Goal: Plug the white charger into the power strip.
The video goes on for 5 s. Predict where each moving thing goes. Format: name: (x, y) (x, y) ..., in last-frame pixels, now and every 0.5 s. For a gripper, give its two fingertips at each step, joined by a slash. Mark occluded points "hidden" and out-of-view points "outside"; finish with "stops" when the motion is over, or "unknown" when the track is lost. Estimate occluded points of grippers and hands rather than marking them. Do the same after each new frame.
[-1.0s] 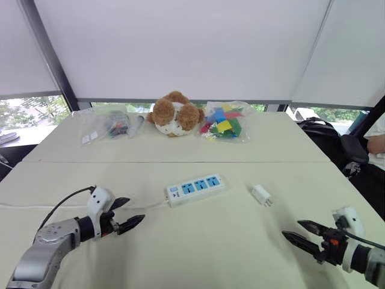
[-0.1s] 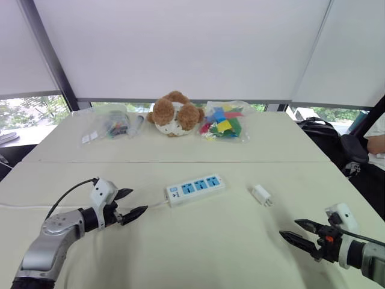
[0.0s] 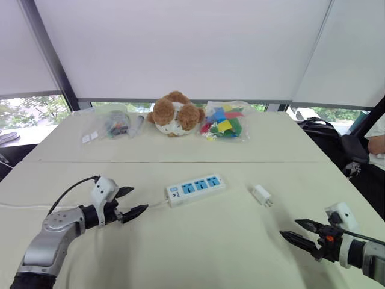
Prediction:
white and blue power strip: (196, 190) (196, 190) (197, 190) (197, 197) (201, 212) (208, 212) (208, 211) (209, 214) (205, 212) (203, 213) (203, 215)
white charger: (261, 195) (261, 195) (262, 195) (261, 195) (265, 196) (272, 199) (274, 199) (240, 176) (225, 187) (224, 199) (224, 203)
left gripper: (134, 188)/(149, 205) (163, 184)/(170, 205) (176, 184)/(184, 205) (175, 189)/(182, 210) (179, 200)/(182, 224) (184, 201)/(188, 225) (185, 201)/(190, 225) (187, 202)/(191, 225) (183, 197)/(185, 221) (183, 198)/(183, 222) (182, 200)/(182, 224)
right gripper: (294, 220)/(280, 231) (284, 197)/(273, 213) (271, 192)/(261, 209) (275, 181)/(264, 194) (270, 184)/(266, 191) (271, 189)/(266, 195) (274, 191)/(268, 198) (243, 165)/(238, 176) (229, 179)/(223, 188) (229, 192)/(223, 201) (229, 196)/(223, 205)

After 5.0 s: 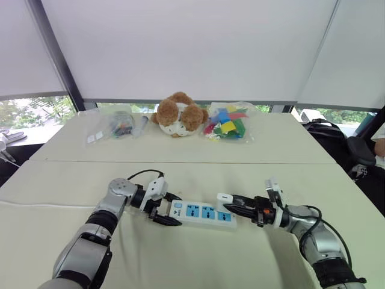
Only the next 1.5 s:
white and blue power strip: (203, 215) (198, 216) (195, 219) (197, 219)
white charger: (224, 203) (220, 206) stops
left gripper: (182, 200)/(182, 224) (177, 202)/(177, 226) (173, 206)/(175, 230) (175, 206)/(177, 230)
right gripper: (229, 196)/(223, 205) (224, 198)/(218, 208) (221, 200)/(216, 212) (226, 200)/(222, 217)

